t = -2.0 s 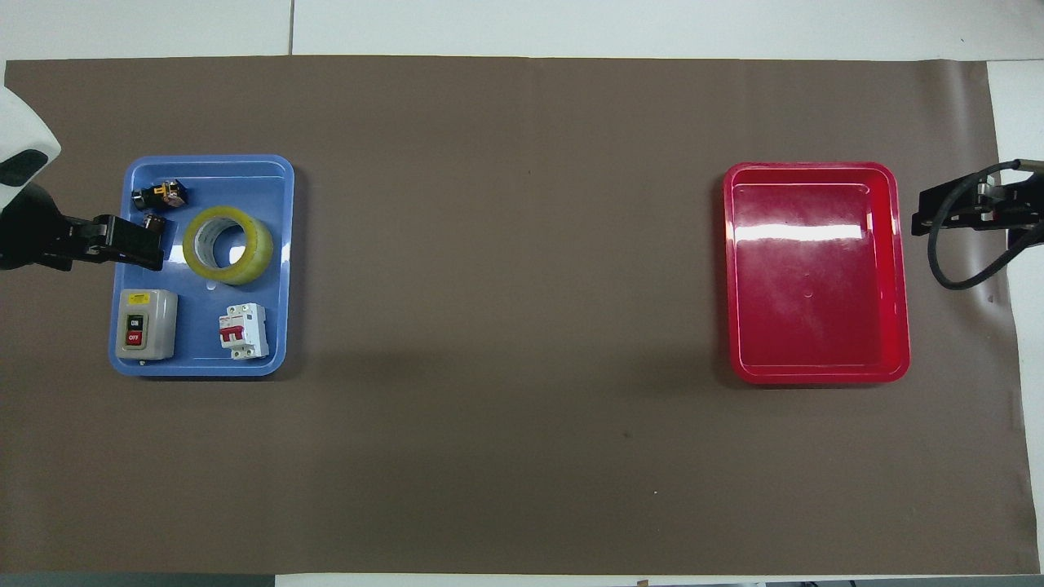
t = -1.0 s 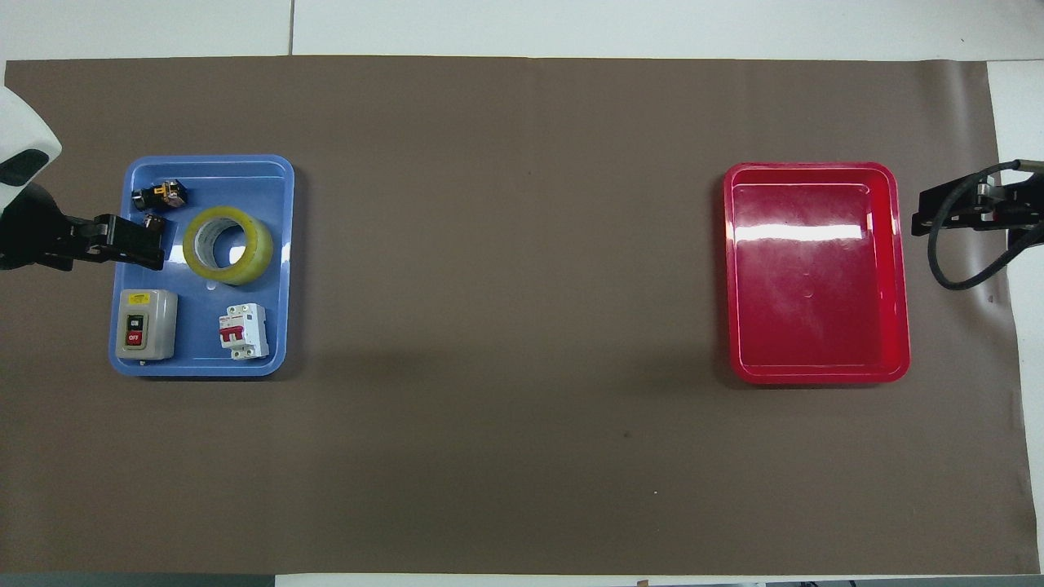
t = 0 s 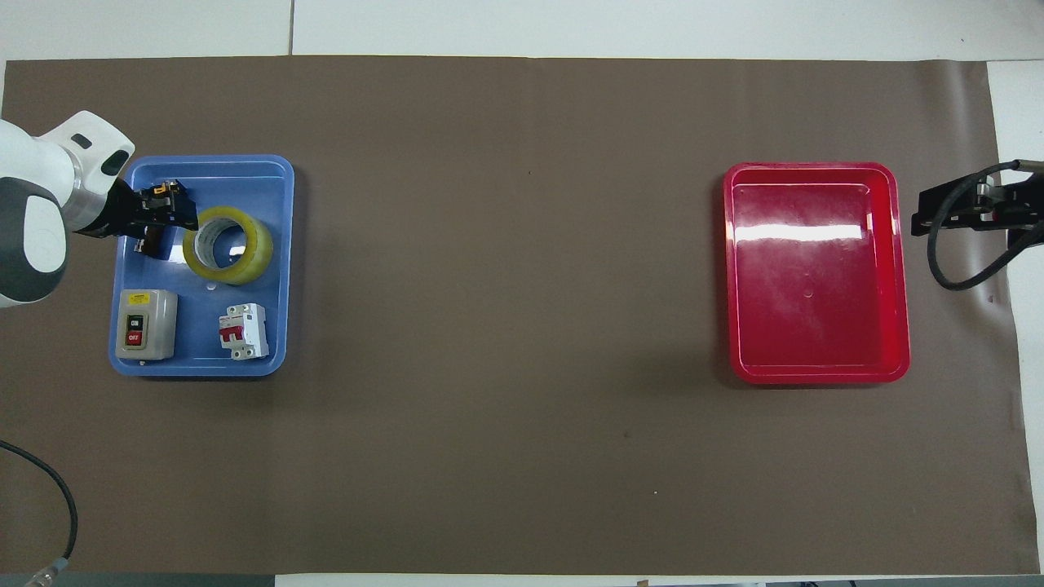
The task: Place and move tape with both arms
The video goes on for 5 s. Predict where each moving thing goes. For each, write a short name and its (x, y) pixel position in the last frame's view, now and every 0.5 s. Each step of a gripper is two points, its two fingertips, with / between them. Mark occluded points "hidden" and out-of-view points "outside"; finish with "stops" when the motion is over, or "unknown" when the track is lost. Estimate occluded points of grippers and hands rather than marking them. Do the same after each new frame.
yellow tape roll: (227, 246) (227, 246) (227, 246) (228, 246) (246, 219) (429, 230) (515, 255) stops
robot's left gripper: (189, 221)/(138, 230) (203, 240)/(160, 248) (207, 250)/(175, 256) (200, 252)/(188, 254) (210, 218)/(195, 221) (408, 238)/(393, 242) (490, 259)/(477, 264) (497, 255)/(465, 267) (349, 201)/(281, 227) (158, 257)/(73, 269) (147, 271)/(60, 281)
robot's right gripper: (1011, 233)/(919, 221) (1011, 234)/(919, 221) (1011, 234)/(919, 221) (1011, 234)/(919, 221) (1011, 234)/(919, 221) (1011, 234)/(919, 221) (1011, 234)/(919, 221) (1011, 234)/(919, 221) (1006, 235)/(915, 225) (866, 229)/(781, 234) (651, 229)/(586, 228)

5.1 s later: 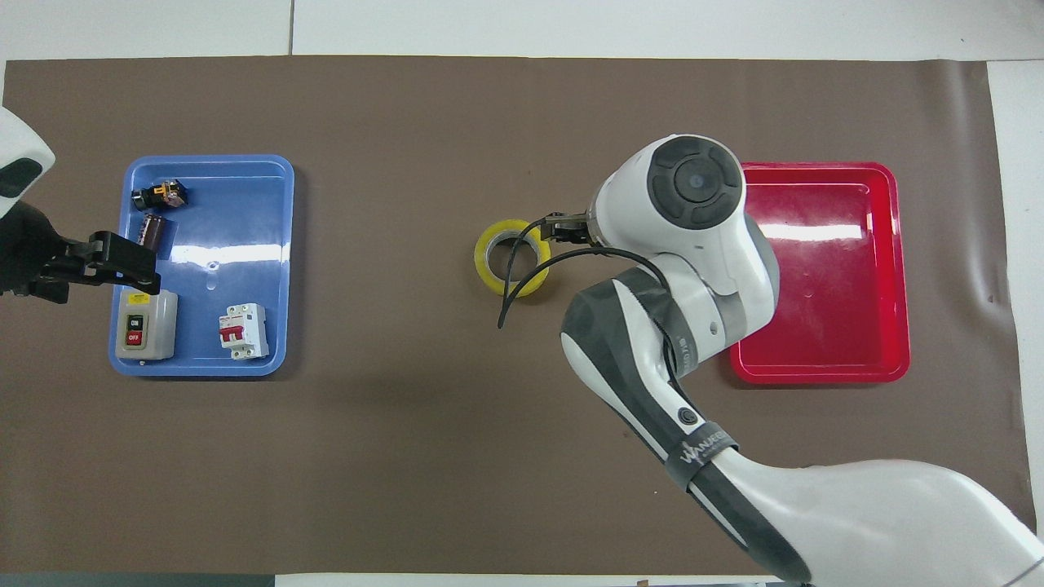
yellow tape roll: (512, 258) (512, 258) (510, 259) (550, 233) (723, 209) (804, 231) (814, 265) (814, 281) stops
robot's left gripper: (151, 283)/(63, 292) (154, 297)/(67, 305) (149, 263)/(63, 271) (153, 279)/(67, 287) (151, 279)/(65, 287) (143, 279)/(56, 287) stops
robot's right gripper: (622, 234)/(560, 233) (575, 245)/(518, 245) (557, 248)/(527, 250) (576, 235)/(563, 236) (775, 191)/(759, 194) (839, 220)/(825, 224) (844, 254)/(831, 258) (845, 267)/(832, 270) (853, 267)/(833, 273) (911, 247)/(846, 252) (1036, 264)/(942, 257)

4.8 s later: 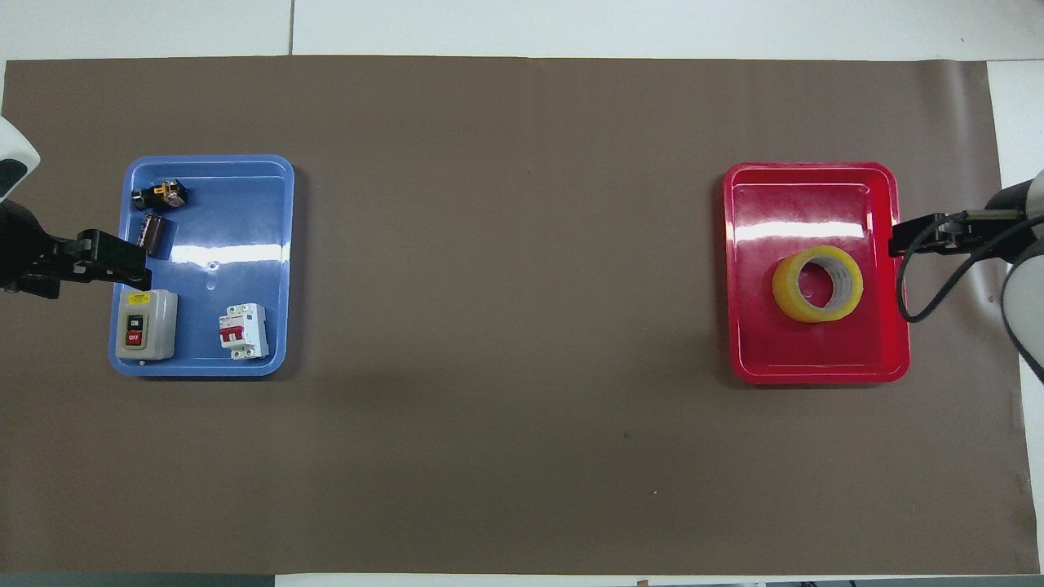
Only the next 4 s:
robot's right gripper: (971, 246)/(893, 243) outside/(986, 258) outside/(962, 264) outside/(958, 260) stops

